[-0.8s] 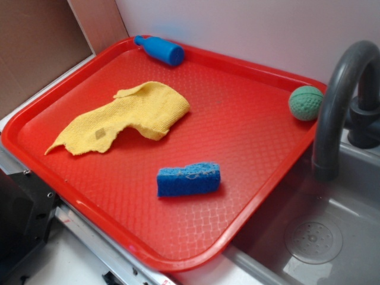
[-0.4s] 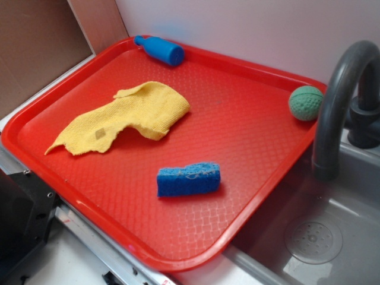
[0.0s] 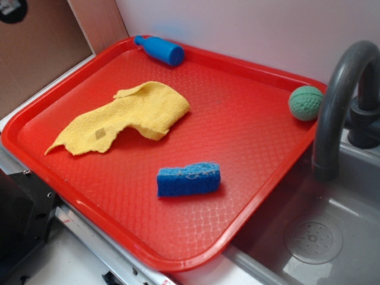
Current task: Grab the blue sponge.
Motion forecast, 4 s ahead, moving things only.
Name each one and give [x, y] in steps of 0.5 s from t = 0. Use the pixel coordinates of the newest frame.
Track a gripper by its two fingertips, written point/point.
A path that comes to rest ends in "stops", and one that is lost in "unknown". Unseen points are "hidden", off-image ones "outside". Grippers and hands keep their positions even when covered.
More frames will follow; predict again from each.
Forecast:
blue sponge: [189, 179] [189, 179] [189, 179] [189, 179] [189, 179] [189, 179] [159, 136] [122, 83] [85, 30]
robot's right gripper: outside/[32, 12] [82, 17]/[97, 42] [131, 71]/[142, 106] [162, 118]/[174, 158] [179, 160]/[191, 203] [175, 169]/[188, 209] [178, 180]/[187, 208] [159, 153]/[167, 171] [76, 60]/[87, 69]

